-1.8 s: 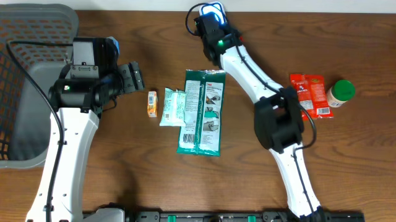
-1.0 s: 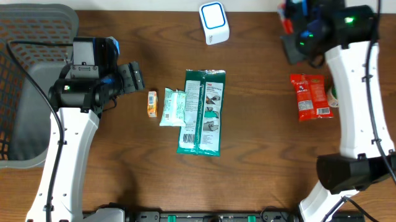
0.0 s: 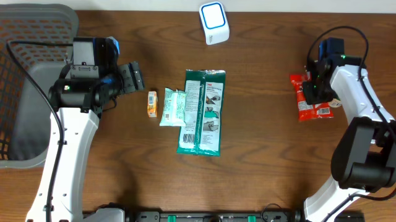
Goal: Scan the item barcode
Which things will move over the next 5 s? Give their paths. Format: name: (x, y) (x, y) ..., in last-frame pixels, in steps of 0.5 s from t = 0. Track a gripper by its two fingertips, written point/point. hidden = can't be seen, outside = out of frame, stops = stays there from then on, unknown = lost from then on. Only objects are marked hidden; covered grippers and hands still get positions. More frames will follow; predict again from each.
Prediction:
mint green wipes pack: (173, 107) (173, 107) (173, 107) (173, 107) (173, 107) (173, 107) (173, 107) (173, 107) (171, 107) (167, 107) (165, 107)
robot's left gripper: (114, 77)/(142, 71) (114, 77)/(142, 71) (114, 77)/(142, 71) (114, 77)/(142, 71) (118, 74)/(138, 70) (158, 95)/(169, 93) (191, 106)/(197, 106) (182, 100)/(187, 101) (189, 107)/(191, 107) (182, 108)/(185, 108) (185, 114)/(188, 114)
robot's right gripper: (317, 98)/(317, 98) (310, 101)/(325, 99) (265, 87)/(279, 89) (212, 98)/(233, 99) (205, 100)/(228, 101) (218, 99)/(240, 99) (228, 99)/(247, 102) (227, 106)/(246, 108) (226, 106)/(246, 108) (222, 110)/(241, 112) (214, 117)/(232, 120)

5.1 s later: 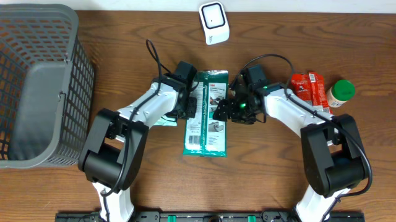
large green 3M pouch: (206, 113) (212, 114) (212, 114) (213, 114) (213, 115) (213, 116) (218, 111) (229, 99) (239, 87) (252, 40) (241, 15)
robot's left gripper: (187, 115)/(190, 115) (192, 116)/(197, 116) (194, 116)/(197, 116) (196, 116)/(198, 117) (196, 116)/(198, 117) (198, 117)/(200, 118) (193, 99)/(197, 100) (141, 83)/(157, 81) (115, 86)/(141, 79) stops
robot's right gripper: (214, 117)/(231, 120) (223, 114)/(238, 118) (222, 114)/(233, 116) (217, 118)/(226, 119) (211, 119)/(220, 119) (213, 120)/(214, 120) (221, 115)/(221, 115) (230, 110)/(230, 110) (238, 94)/(239, 93) (255, 45)/(256, 45) (230, 7)/(231, 7)

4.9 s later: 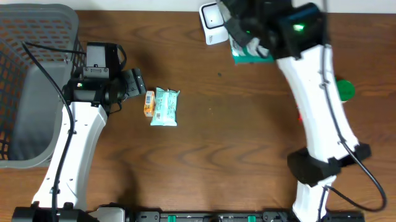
large green 3M pouch: (245, 17) (223, 4) (219, 4) (214, 4) (209, 8) (207, 9) (213, 21) (253, 39) (277, 63) (278, 93) (272, 103)
robot's right gripper: (237, 14)/(237, 14) outside outside outside (195, 12)/(195, 12) (194, 10)/(194, 10) (201, 7)/(202, 7) (255, 24)/(255, 24) (283, 69)/(283, 69) (279, 94)/(283, 94) (276, 83)/(286, 83)

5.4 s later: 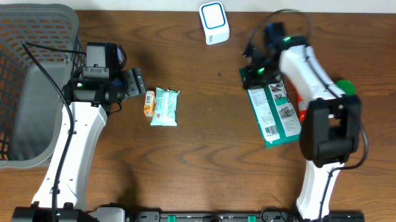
narrow red stick packet: hidden (321, 94) (330, 97) stops
large green 3M pouch: (272, 103) (280, 104) (293, 106) stops
mint green wipes pack: (165, 107) (165, 107) (165, 107) (165, 107) (165, 107) (165, 107) (165, 107) (165, 107) (166, 107) (171, 107) (175, 107)
wide red snack pouch: (311, 96) (317, 98) (327, 101) stops
white jar with green lid: (340, 93) (346, 93) (355, 94) stops
robot's right gripper: (245, 87)/(245, 87) (257, 98)/(257, 98) (269, 95)/(273, 94) (257, 94)/(267, 93) (258, 124)/(268, 122) (263, 123)/(274, 122) (218, 95)/(240, 95) (170, 95)/(191, 93) (164, 100)/(184, 100) (166, 102)/(176, 102) (175, 105)/(175, 105)

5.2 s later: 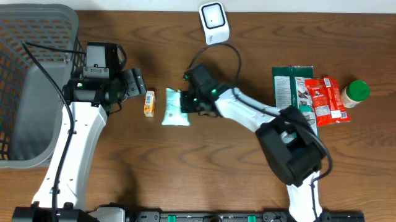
mint green wipes pack: (177, 107) (227, 108) (236, 112) stops
robot's left gripper: (114, 86)/(141, 79) (114, 86)/(141, 79) (114, 86)/(141, 79) (114, 86)/(141, 79) (114, 86)/(141, 79) (114, 86)/(141, 79) (114, 86)/(141, 79) (114, 86)/(141, 79) (114, 86)/(141, 79) (169, 86)/(171, 86) (220, 110)/(222, 110)
robot's right gripper: (186, 104)/(186, 104) (241, 100)/(241, 100) (240, 109)/(252, 108) (240, 97)/(241, 97) (239, 101)/(241, 101) (244, 101)/(244, 101) (239, 125)/(239, 125) (236, 116)/(244, 115) (248, 97)/(267, 97) (249, 96)/(271, 96) (245, 104)/(261, 104)

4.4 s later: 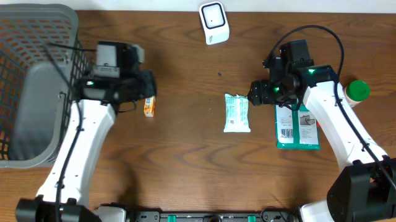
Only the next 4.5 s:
robot's left gripper: (155, 83)/(157, 82) (214, 105)/(216, 106) (228, 116)/(230, 117) (229, 115)/(231, 115) (230, 113)/(232, 114) (233, 115)/(235, 115) (231, 114)/(233, 115) (232, 114)/(234, 114) (233, 115)/(235, 115) (233, 117)/(235, 117)
robot's right gripper: (249, 96)/(271, 96) (248, 102)/(266, 102) (246, 105)/(260, 106) (246, 105)/(258, 107) (241, 110)/(251, 111) stops

